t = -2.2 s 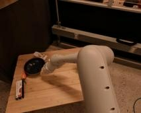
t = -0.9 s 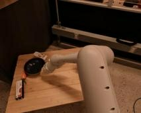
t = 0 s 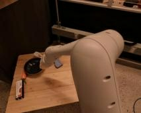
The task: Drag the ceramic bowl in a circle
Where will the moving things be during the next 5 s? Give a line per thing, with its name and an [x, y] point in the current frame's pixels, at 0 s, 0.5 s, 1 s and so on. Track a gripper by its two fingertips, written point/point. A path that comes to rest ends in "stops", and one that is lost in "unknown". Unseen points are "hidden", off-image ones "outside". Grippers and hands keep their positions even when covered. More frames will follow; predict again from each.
robot's right gripper: [41, 65]/[42, 65] [46, 54]/[47, 54] [48, 53]/[50, 54] [44, 56]/[51, 59] [40, 57]/[53, 62] [39, 59]/[52, 63] [37, 62]/[50, 65] [38, 63]/[48, 66] [38, 63]/[47, 66] stops

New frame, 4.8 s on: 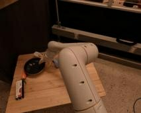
black ceramic bowl: [35, 67] [35, 67] [34, 67] [35, 67] [38, 68] [42, 71] [47, 77] [44, 82] [38, 82] [39, 75] [50, 75]
robot's right gripper: [38, 63]/[47, 65] [38, 64]/[46, 66] [39, 64]/[45, 66] [41, 66]/[44, 66] [46, 67]/[47, 67] [55, 72]/[56, 72] [56, 79]/[57, 79] [54, 87]/[54, 87] [46, 82]/[47, 82] [49, 74]/[50, 74] [59, 74]/[60, 74]

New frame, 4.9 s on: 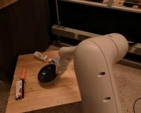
black ceramic bowl: [48, 74] [59, 76] [57, 81] [55, 78] [53, 76] [54, 74] [61, 74] [66, 77] [64, 82] [55, 84] [54, 77]
robot's right gripper: [57, 74]/[57, 74] [68, 77]/[69, 77] [66, 83]/[67, 83] [57, 87]/[58, 87] [57, 80]/[58, 81] [63, 72]/[64, 73] [70, 75]/[71, 75] [76, 79]/[77, 80] [74, 85]/[74, 86] [64, 86]/[65, 87] [61, 78]/[62, 79]

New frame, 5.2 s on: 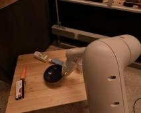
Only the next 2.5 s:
black ceramic bowl: [54, 75] [59, 71] [68, 73] [62, 76] [56, 79] [50, 82]
robot's right gripper: [62, 75]/[63, 76] [68, 72]/[69, 73] [76, 76]/[77, 77] [75, 86]/[75, 86] [67, 91]/[68, 91] [60, 84]/[61, 84]

